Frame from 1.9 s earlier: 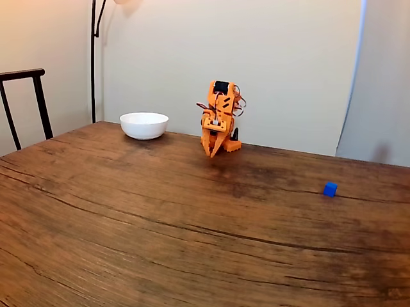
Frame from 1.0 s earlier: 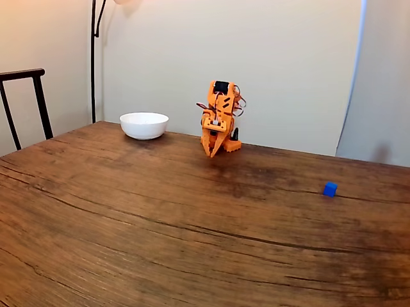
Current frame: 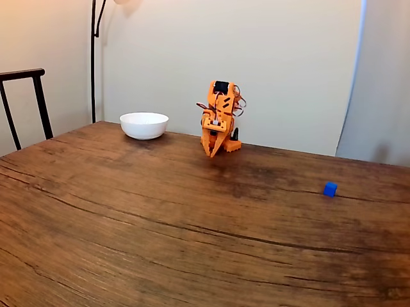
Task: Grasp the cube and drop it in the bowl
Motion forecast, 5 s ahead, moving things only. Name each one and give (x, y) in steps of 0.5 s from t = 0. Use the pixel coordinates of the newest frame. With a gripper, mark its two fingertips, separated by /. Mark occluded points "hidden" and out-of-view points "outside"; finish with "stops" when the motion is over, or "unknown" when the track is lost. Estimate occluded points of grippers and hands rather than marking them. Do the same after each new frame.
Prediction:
gripper: (210, 152)/(210, 152) (211, 152)/(211, 152) (235, 146)/(235, 146) (273, 123)/(273, 123) (285, 107)/(285, 107) (310, 124)/(310, 124) (331, 136)/(331, 136) (344, 148)/(344, 148) (352, 157)/(352, 157) (353, 159)/(343, 167) (350, 160)/(340, 169)

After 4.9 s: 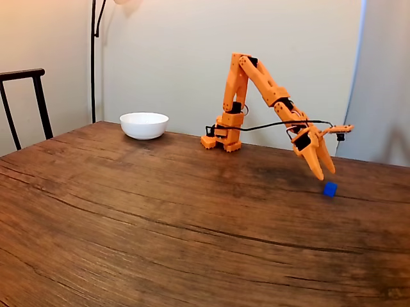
blue cube: (330, 189) (330, 189) (330, 189) (330, 189) (331, 189) (332, 189) (329, 182) (325, 174) (297, 137) (238, 106) (195, 88)
gripper: (350, 160)/(340, 169) (345, 174)/(332, 185) (352, 179)/(341, 191) (349, 182)/(341, 190) (350, 182)/(343, 189) (349, 183)/(346, 186) (348, 184)/(345, 186) (346, 169)/(342, 172) (312, 124)/(304, 126) (246, 96)/(236, 97) (175, 66)/(170, 68)

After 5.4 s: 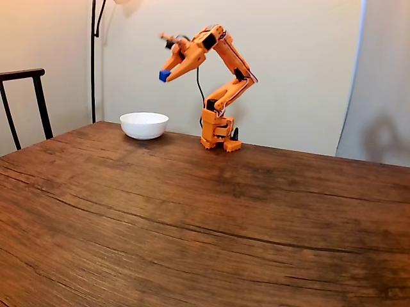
blue cube: (165, 75) (161, 77) (151, 91) (146, 110) (147, 123) hidden hidden hidden hidden hidden hidden
gripper: (157, 68)/(157, 70) (151, 68)/(153, 71) (140, 84)/(143, 86) (134, 100)/(138, 101) (136, 100)/(145, 104) (144, 94)/(150, 96) (183, 76)/(183, 76) (215, 72)/(215, 72) (219, 67)/(219, 67) (219, 95)/(219, 95) (212, 129)/(212, 129)

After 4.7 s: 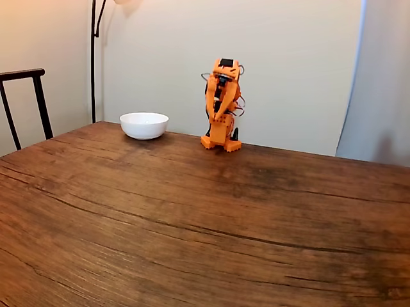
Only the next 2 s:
gripper: (216, 106)/(215, 106) (210, 141)/(210, 141) (211, 146)/(210, 146) (212, 153)/(212, 153) (212, 153)/(212, 153)

